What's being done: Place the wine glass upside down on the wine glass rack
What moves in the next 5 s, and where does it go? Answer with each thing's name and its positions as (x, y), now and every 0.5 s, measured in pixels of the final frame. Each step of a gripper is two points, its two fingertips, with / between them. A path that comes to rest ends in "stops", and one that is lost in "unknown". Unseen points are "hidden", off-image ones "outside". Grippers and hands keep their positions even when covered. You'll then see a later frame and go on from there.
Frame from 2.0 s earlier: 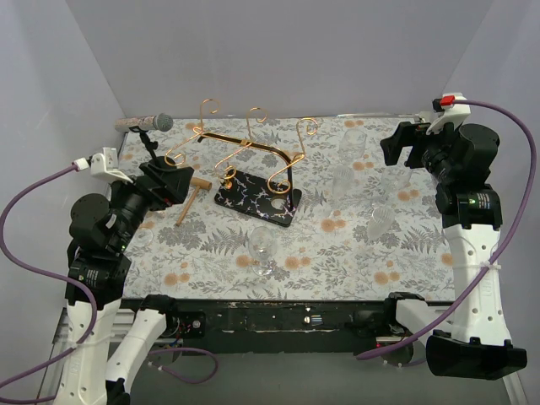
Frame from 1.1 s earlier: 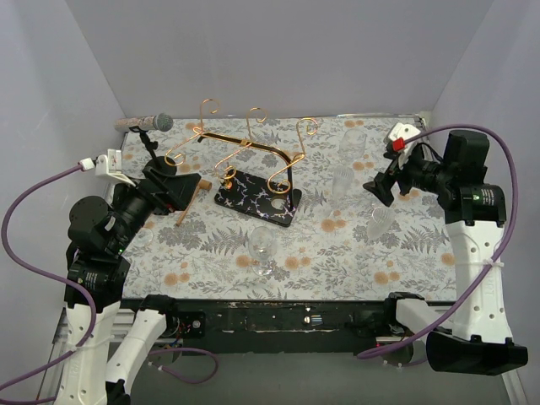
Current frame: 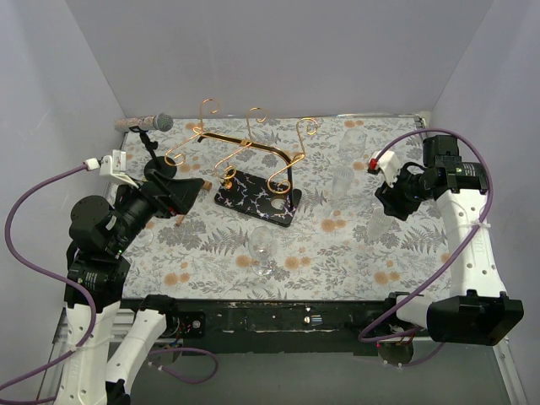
clear ribbed wine flute: (377, 229) (377, 227) (373, 221) (353, 189) (331, 153) (325, 149) (311, 143) (274, 131) (288, 154) (350, 195) (355, 192)
robot's left gripper: (178, 180)/(202, 178) (180, 181)/(203, 180) (196, 182)/(214, 185) (219, 170)/(233, 169) (256, 165)/(271, 162) (274, 157)/(281, 155) (269, 158)/(270, 158) (198, 129)/(200, 129) (233, 119)/(234, 121) (331, 150)/(331, 152) (335, 147)/(335, 149)
robot's right gripper: (384, 212)/(392, 198) (383, 210)/(384, 208) (382, 202)/(382, 202) (373, 171)/(373, 171) (367, 133)/(367, 133) (359, 129)/(359, 129) (353, 146)/(360, 116) (357, 154)/(370, 119) (351, 155)/(358, 125) (341, 167)/(341, 144) (334, 179)/(332, 164)

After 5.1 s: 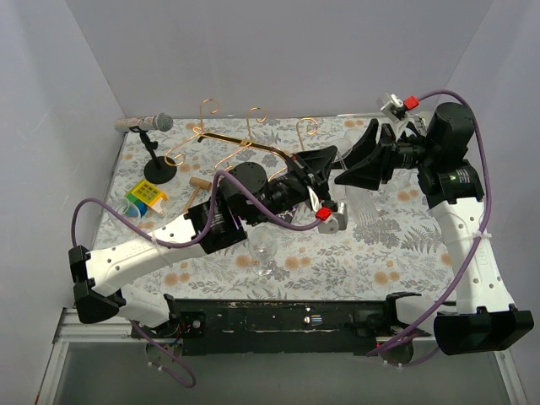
clear ribbed wine flute: (356, 192) (356, 194) (356, 198) (355, 189) (357, 183) (357, 181) (351, 186) (344, 186) (334, 184) (302, 182) (258, 152)
robot's left gripper: (336, 149)/(337, 150) (338, 152)/(338, 154) (327, 143)/(336, 180) (288, 139)/(317, 177) (281, 142)/(292, 145) (300, 158)/(302, 145) (318, 170)/(320, 162) (319, 172)/(319, 170) (314, 180)/(314, 180) (280, 173)/(280, 173) (218, 126)/(218, 126)
robot's right gripper: (334, 178)/(332, 165) (334, 173)/(333, 170) (333, 179)/(333, 179) (332, 156)/(332, 156) (336, 167)/(336, 167) (333, 173)/(333, 173) (327, 175)/(327, 175) (322, 180)/(322, 180) (322, 197)/(321, 171) (348, 184)/(352, 147) (346, 181)/(352, 151)

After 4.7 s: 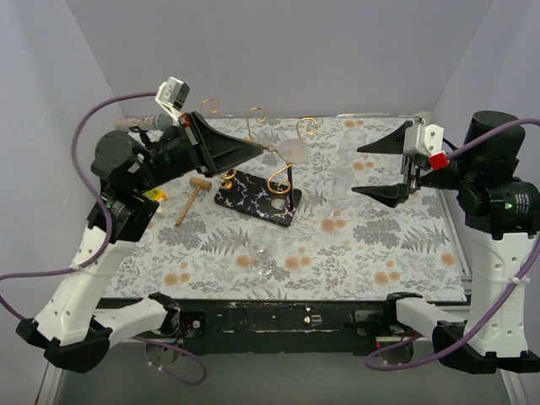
clear ribbed wine flute: (283, 147) (236, 157) (203, 163) (193, 162) (183, 163) (177, 165) (174, 170) (178, 175) (181, 179) (184, 183) (187, 180)
robot's left gripper: (261, 147)/(261, 146) (197, 129)/(198, 128) (210, 163)/(210, 162) (201, 146)/(202, 145) (184, 149)/(184, 148) (173, 147)/(173, 146) (167, 151)/(167, 150) (176, 160)/(176, 158) (181, 162)/(182, 156) (181, 165)/(182, 152) (183, 170)/(186, 151)
robot's right gripper: (351, 185)/(356, 149) (346, 178)/(353, 151) (350, 173)/(358, 149) stops

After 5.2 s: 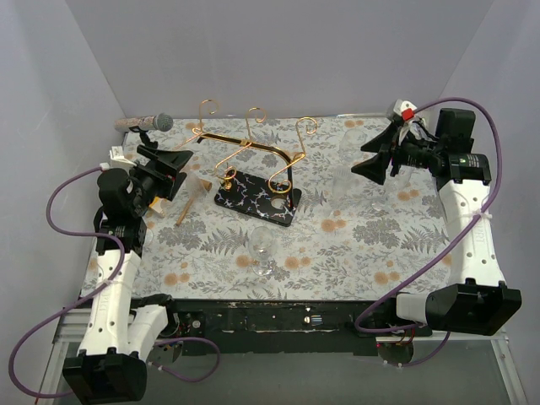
clear ribbed wine flute: (339, 191) (339, 191) (339, 191) (341, 191) (344, 182) (357, 145) (350, 139) (346, 140) (329, 133) (299, 113) (324, 132)
robot's left gripper: (185, 173)/(190, 152) (191, 177)/(203, 162) (195, 175)/(209, 163) (200, 172)/(213, 162) (223, 164)/(235, 156) (271, 146)/(287, 141) (297, 155)/(310, 150) (308, 154)/(309, 153) (289, 142)/(290, 142) (231, 108)/(233, 108) (282, 107)/(283, 108)
robot's right gripper: (352, 167)/(361, 148) (353, 156)/(366, 143) (342, 175)/(354, 163) (349, 173)/(349, 172) (354, 166)/(354, 166) (383, 127)/(383, 127) (379, 119)/(379, 119) (374, 121)/(374, 121) (368, 138)/(379, 115) (376, 144)/(390, 116) (377, 133)/(392, 106)

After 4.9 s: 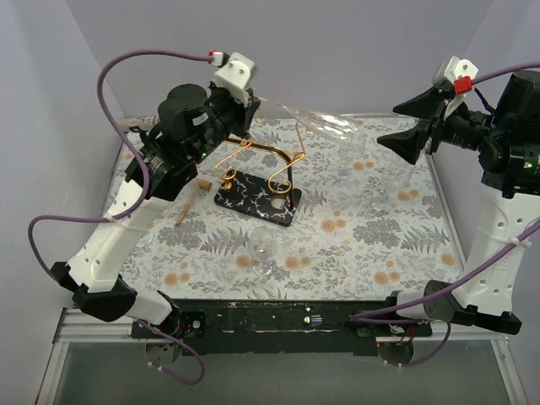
clear ribbed wine flute: (308, 119) (368, 168) (374, 173) (371, 175) (369, 173) (364, 165) (357, 165) (348, 167) (345, 168) (335, 158) (299, 120)
robot's left gripper: (259, 100)/(261, 101) (327, 124)/(328, 125) (343, 130)/(344, 132) (341, 133)/(342, 137) (305, 124)/(335, 161) (285, 118)/(296, 130) (316, 142)/(316, 137) (326, 144)/(326, 140) (326, 147)/(326, 147) (316, 140)/(316, 140) (290, 99)/(290, 99)
robot's right gripper: (377, 137)/(393, 109) (366, 134)/(374, 114) (338, 146)/(340, 136) (336, 147)/(336, 147) (337, 149)/(337, 149) (338, 149)/(338, 149) (331, 152)/(331, 152) (323, 156)/(323, 156) (319, 161)/(318, 157) (333, 157)/(333, 129) (368, 142)/(374, 111)

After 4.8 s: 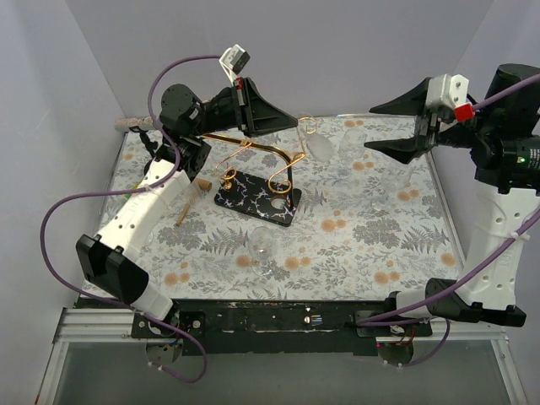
clear ribbed wine flute: (315, 139) (269, 83) (239, 74) (230, 94) (223, 115) (211, 120) (208, 122) (208, 119) (209, 120) (210, 128) (211, 132)
robot's left gripper: (297, 121)/(297, 121) (256, 60)/(255, 60) (220, 47)/(220, 46) (223, 73)/(223, 72) (219, 95)/(219, 94) (208, 99)/(208, 98) (203, 96)/(203, 95) (205, 92)/(206, 91) (210, 97)/(211, 96) (207, 106)/(210, 102) (202, 108)/(209, 99)
robot's right gripper: (363, 142)/(369, 111) (369, 146)/(375, 116) (362, 157)/(365, 132) (359, 166)/(362, 141) stops

